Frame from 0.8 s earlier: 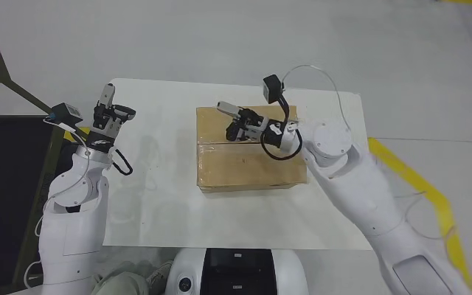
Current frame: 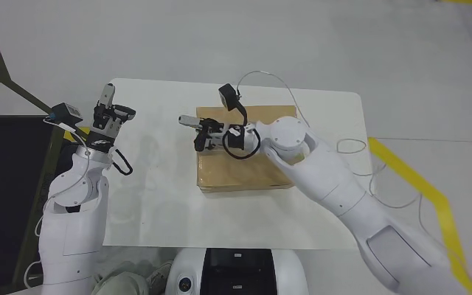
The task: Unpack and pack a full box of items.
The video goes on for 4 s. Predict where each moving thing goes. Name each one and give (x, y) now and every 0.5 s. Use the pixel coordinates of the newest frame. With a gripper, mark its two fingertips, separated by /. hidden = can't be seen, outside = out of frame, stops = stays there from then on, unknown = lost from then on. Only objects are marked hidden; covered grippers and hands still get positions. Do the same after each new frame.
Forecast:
robot's right gripper: (180, 117)/(196, 142) (181, 118)/(198, 144) (199, 117)/(215, 143) (225, 114)/(238, 142) (254, 110)/(264, 140) (276, 109)/(283, 139) (292, 106)/(296, 138) (302, 105)/(304, 138) (323, 102)/(318, 135)

